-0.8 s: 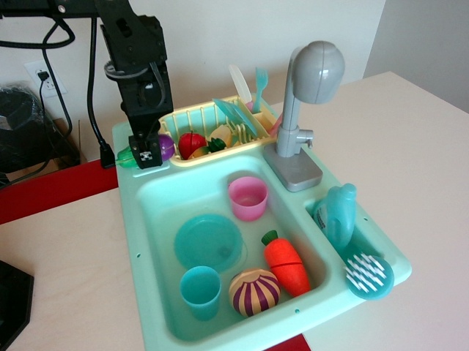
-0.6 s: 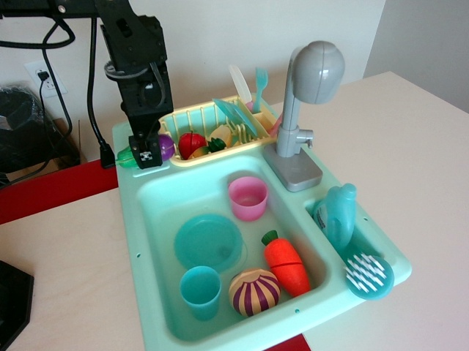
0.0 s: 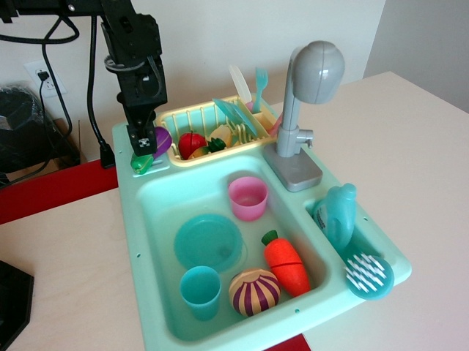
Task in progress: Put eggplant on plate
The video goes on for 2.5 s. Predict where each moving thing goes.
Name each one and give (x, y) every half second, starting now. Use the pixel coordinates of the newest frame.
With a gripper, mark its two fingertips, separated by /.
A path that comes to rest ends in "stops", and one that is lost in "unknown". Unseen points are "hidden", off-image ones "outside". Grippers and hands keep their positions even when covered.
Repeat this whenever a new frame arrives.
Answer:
purple toy eggplant: (152, 148) (152, 149) (151, 150) (150, 152) (163, 154) (178, 166)
black robot gripper: (146, 154)/(143, 140) (145, 153)/(142, 140) (147, 164)/(144, 146) (147, 173)/(144, 152) (147, 174)/(144, 154) (151, 186)/(148, 165)

